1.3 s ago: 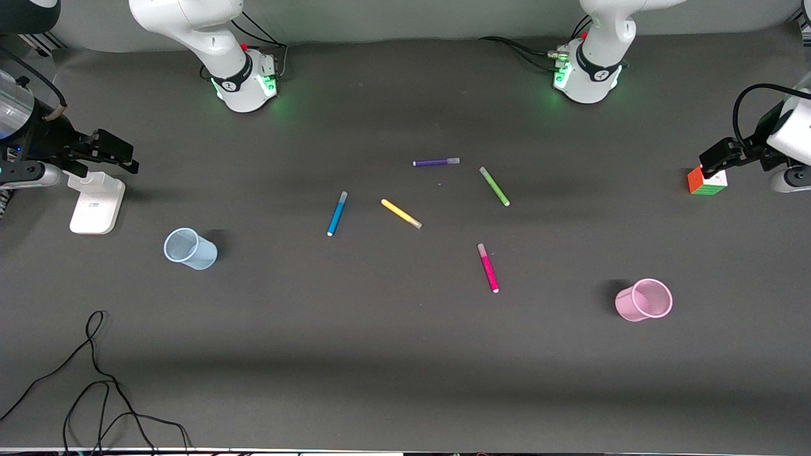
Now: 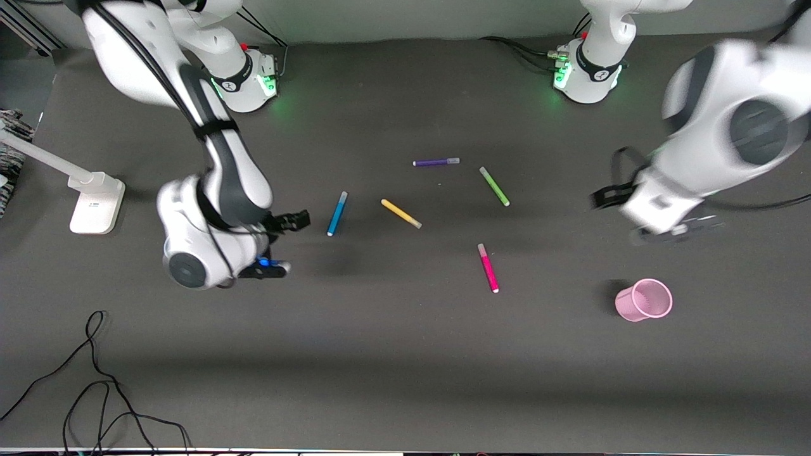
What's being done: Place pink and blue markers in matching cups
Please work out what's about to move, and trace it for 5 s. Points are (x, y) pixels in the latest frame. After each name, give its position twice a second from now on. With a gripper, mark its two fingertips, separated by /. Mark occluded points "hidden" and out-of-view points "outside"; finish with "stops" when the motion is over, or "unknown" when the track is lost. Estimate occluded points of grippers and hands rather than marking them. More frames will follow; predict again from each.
blue marker: (337, 214) (337, 214) (337, 214) (337, 214) (331, 214) (251, 226) (165, 239) (155, 248) (170, 252) (176, 248) (179, 247)
pink marker: (488, 269) (488, 269) hidden hidden hidden hidden (579, 265) (647, 261) (645, 271) (645, 280) (648, 283)
robot's left gripper: (603, 204)/(650, 197) (516, 250)/(552, 239) (473, 264)/(503, 249) (471, 263)/(495, 251) (475, 260)/(487, 254) (485, 263)/(491, 260) (566, 254)/(573, 250) (650, 246)/(657, 244) (637, 257)/(643, 256) (638, 266)/(645, 265) (641, 268)/(649, 267)
robot's right gripper: (272, 214)/(305, 213) (306, 222)/(335, 225) (314, 226)/(339, 230) (323, 227)/(336, 229) (324, 228)/(329, 228) (250, 240)/(256, 240) (153, 253)/(160, 252) (140, 259)/(147, 257) (162, 259)/(168, 257) (158, 260)/(181, 252) (145, 238)/(182, 225)

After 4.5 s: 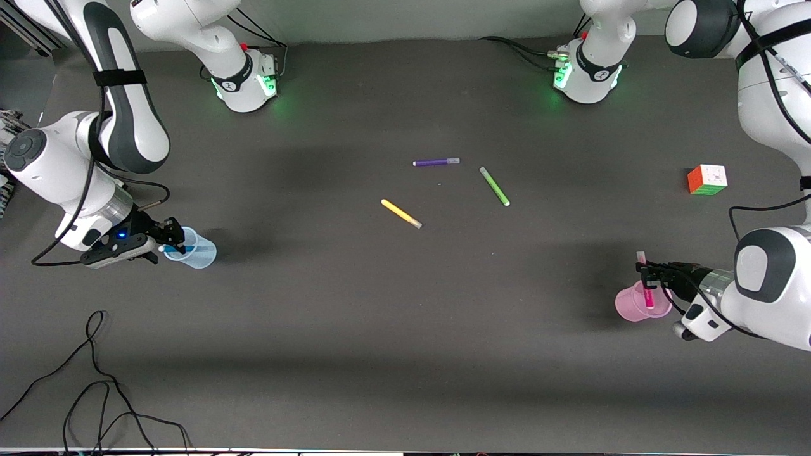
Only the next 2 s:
robot's left gripper: (639, 266)/(645, 265) (640, 268)/(650, 267) (637, 270)/(655, 266) (654, 265)/(695, 262) (684, 203)/(736, 199)
robot's right gripper: (158, 260)/(182, 252) (145, 237)/(182, 224) (96, 197)/(144, 188) (90, 193)/(140, 189) (100, 194)/(148, 190)

